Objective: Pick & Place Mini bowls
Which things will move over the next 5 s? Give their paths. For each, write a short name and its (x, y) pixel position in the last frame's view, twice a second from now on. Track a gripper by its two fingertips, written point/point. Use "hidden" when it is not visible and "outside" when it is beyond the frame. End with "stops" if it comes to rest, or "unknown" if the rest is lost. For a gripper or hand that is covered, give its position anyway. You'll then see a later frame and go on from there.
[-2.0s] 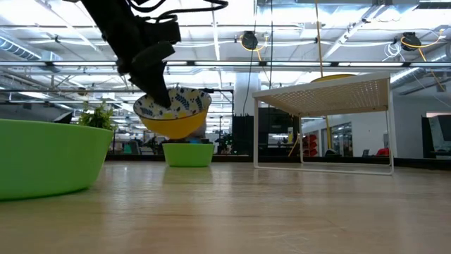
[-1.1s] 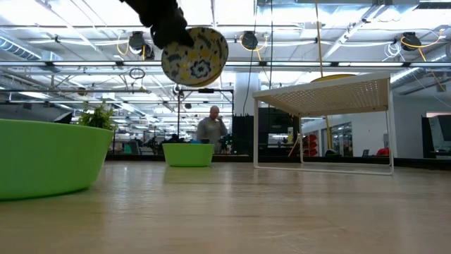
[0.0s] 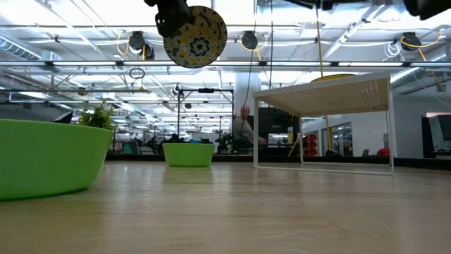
yellow patterned mini bowl: (195, 37) (197, 31) (195, 29) (200, 29) (205, 37) (214, 44) (236, 33) (277, 19) (297, 35) (325, 58) (333, 69)
robot's left gripper: (189, 17)/(190, 18) (191, 12)/(191, 12) (188, 10)/(188, 11) (192, 9)/(193, 10) (201, 6)/(204, 8) (212, 0)/(219, 1) outside (210, 1)/(217, 2) (209, 10)/(216, 11) (207, 15)/(214, 16) (207, 15)/(214, 16)
robot's right gripper: outside (246, 21)/(249, 28) (220, 27)/(226, 34) (218, 40)/(228, 44) (225, 40)/(226, 41) (224, 47)/(225, 47) (242, 34)/(242, 34) (283, 15)/(283, 15) (298, 36)/(298, 36) (331, 54)/(332, 54) (339, 68)/(339, 68)

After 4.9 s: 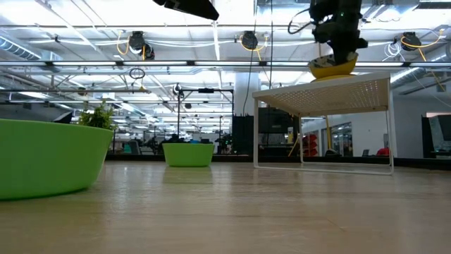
yellow patterned mini bowl: (333, 68) (333, 73) (333, 77) (334, 78) stops
robot's left gripper: (207, 15)/(214, 16) (207, 15)/(214, 16) (207, 15)/(214, 16) (207, 15)/(214, 16) (207, 15)/(214, 16) (207, 15)/(214, 16) (207, 15)/(214, 16) (207, 15)/(214, 16) (206, 20)/(212, 22) (197, 38)/(203, 41) (152, 50)/(157, 53)
robot's right gripper: (339, 65)/(339, 65) (337, 73)/(338, 73) (336, 73)/(339, 74) (331, 70)/(337, 72) (331, 66)/(333, 67) (324, 77)/(324, 77) (336, 90)/(336, 90) (338, 84)/(338, 84) (322, 60)/(322, 60) (287, 8)/(287, 8) outside

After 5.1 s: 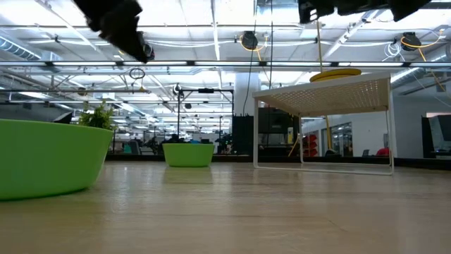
robot's left gripper: (142, 60)/(147, 62) (51, 91)/(62, 92) outside/(10, 130) (8, 134)/(26, 135) (9, 135)/(27, 137) (10, 136)/(28, 137) (3, 145)/(22, 147) (18, 144)/(36, 145) (25, 143)/(42, 144) (29, 142)/(46, 143) (24, 143)/(38, 144)

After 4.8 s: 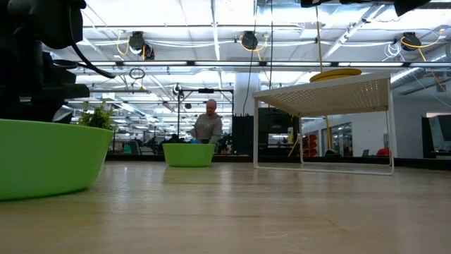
yellow patterned mini bowl: hidden hidden hidden hidden hidden hidden hidden (87, 145) (124, 114) (170, 63) (177, 50)
robot's left gripper: (23, 143)/(40, 144) (36, 142)/(39, 142) (32, 143)/(37, 143) (35, 143)/(39, 143) (36, 143)/(40, 143) (37, 143)/(41, 143) (38, 143)/(42, 143) (60, 134)/(61, 134) (106, 104)/(106, 104) (163, 49)/(163, 49) (164, 27)/(164, 28)

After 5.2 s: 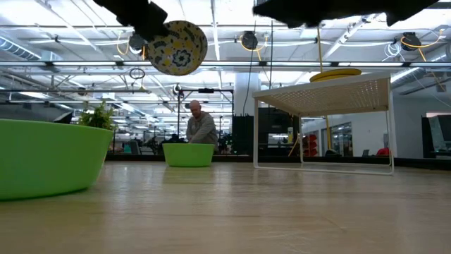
yellow patterned mini bowl: (177, 48) (192, 47) (194, 42) (196, 36) (201, 32) (206, 30) (213, 21) (236, 6) (262, 6) (297, 45) (327, 62)
robot's left gripper: (164, 30)/(165, 31) (180, 26)/(180, 27) (182, 19)/(182, 20) (182, 14)/(182, 15) (182, 12)/(183, 12) outside outside outside outside (190, 3)/(194, 3) (190, 3)/(194, 3)
robot's right gripper: (258, 7)/(258, 7) (242, 29)/(247, 32) (232, 27)/(238, 36) (219, 45)/(228, 51) (225, 37)/(228, 39) (224, 32)/(224, 32) (229, 30)/(229, 30) (252, 6)/(252, 6) (273, 4)/(273, 4) (304, 41)/(304, 41) (335, 51)/(335, 51)

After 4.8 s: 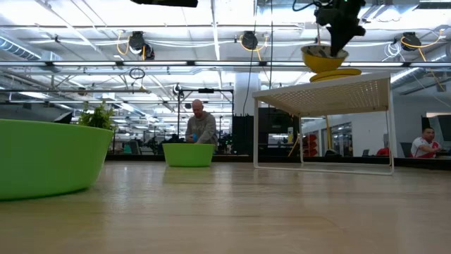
yellow patterned mini bowl: (324, 59) (331, 67) (333, 77) stops
robot's left gripper: (190, 3)/(194, 3) (190, 3)/(194, 3) (190, 3)/(194, 3) (190, 3)/(194, 4) (190, 3)/(194, 4) (190, 6)/(193, 6) (190, 8)/(194, 9) (190, 8)/(194, 9) (190, 8)/(194, 9) (186, 16)/(190, 16) (188, 73)/(192, 72)
robot's right gripper: (331, 51)/(331, 51) (339, 58)/(339, 58) (340, 70)/(340, 70) (340, 71)/(342, 71) (338, 67)/(342, 69) (339, 66)/(339, 66) (342, 88)/(342, 88) (337, 74)/(337, 74) (333, 80)/(333, 80) (324, 63)/(324, 63) (288, 10)/(288, 10)

